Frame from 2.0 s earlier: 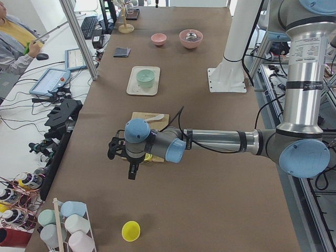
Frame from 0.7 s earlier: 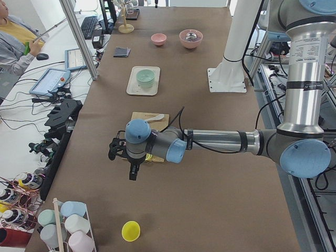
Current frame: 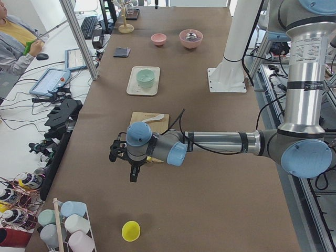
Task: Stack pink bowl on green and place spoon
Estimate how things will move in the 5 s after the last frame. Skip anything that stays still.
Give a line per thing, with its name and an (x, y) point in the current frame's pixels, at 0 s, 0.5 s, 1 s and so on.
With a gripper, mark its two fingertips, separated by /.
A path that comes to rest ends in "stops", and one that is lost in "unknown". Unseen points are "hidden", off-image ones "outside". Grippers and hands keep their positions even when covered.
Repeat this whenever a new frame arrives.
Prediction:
small pink bowl: (159, 39) (159, 39) (159, 39) (159, 39) (159, 39) (159, 39) (159, 39) (153, 42) (147, 44) (144, 51) (143, 61)
robot's left gripper: (134, 178)/(139, 160) (133, 177)/(138, 159) (134, 175)/(139, 158) (133, 175)/(139, 158) (131, 173)/(135, 156) (130, 171)/(134, 155) (129, 170)/(132, 153) (128, 157)/(129, 141) (133, 128)/(131, 114) (142, 120)/(140, 108) (145, 119)/(143, 107)
robot's right gripper: (157, 9)/(156, 4) (157, 10)/(156, 5) (158, 18)/(156, 13) (158, 28)/(156, 23) (159, 32)/(157, 28) (160, 36)/(158, 32) (160, 36)/(159, 34) (156, 36)/(156, 36) (148, 40)/(148, 40) (145, 50)/(145, 50) (146, 59)/(146, 59)

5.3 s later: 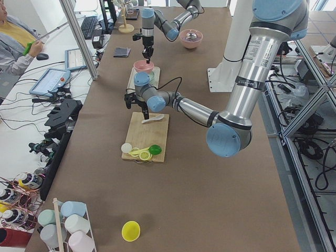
small pink bowl: (143, 67) (144, 69) (145, 71) stops
robot's left gripper: (146, 119)/(144, 107) (149, 120)/(146, 109) (150, 121)/(148, 111) (150, 122)/(148, 112) (150, 122)/(148, 115) (149, 120)/(149, 119) (150, 119)/(150, 118) (150, 117)/(150, 116) stops
robot's right gripper: (148, 63)/(148, 63) (150, 66)/(150, 66) (150, 68)/(150, 67) (149, 69)/(149, 68) (146, 64)/(149, 62) (137, 54)/(144, 52) (135, 49)/(142, 48) (134, 47)/(141, 46) stops

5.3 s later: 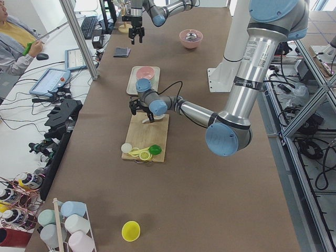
white spoon: (154, 118) (154, 118) (154, 117) (151, 103) (146, 84) hidden hidden hidden hidden hidden (141, 78)
robot's left gripper: (152, 122)/(150, 116) (152, 123)/(150, 117) (151, 121)/(151, 119) (149, 109)/(149, 107) (142, 82)/(142, 81) (138, 74)/(137, 71) (139, 81)/(138, 70) (132, 108)/(135, 97) (129, 139)/(136, 126) (136, 157)/(141, 142) (133, 163)/(140, 148)
robot's right gripper: (133, 45)/(140, 43) (133, 43)/(140, 41) (132, 32)/(140, 31) (134, 22)/(140, 21) (137, 18)/(142, 18) (137, 18)/(143, 18) (137, 18)/(143, 18) (143, 19)/(146, 17) (151, 14)/(152, 11) (156, 10)/(155, 5) (156, 10)/(155, 5)

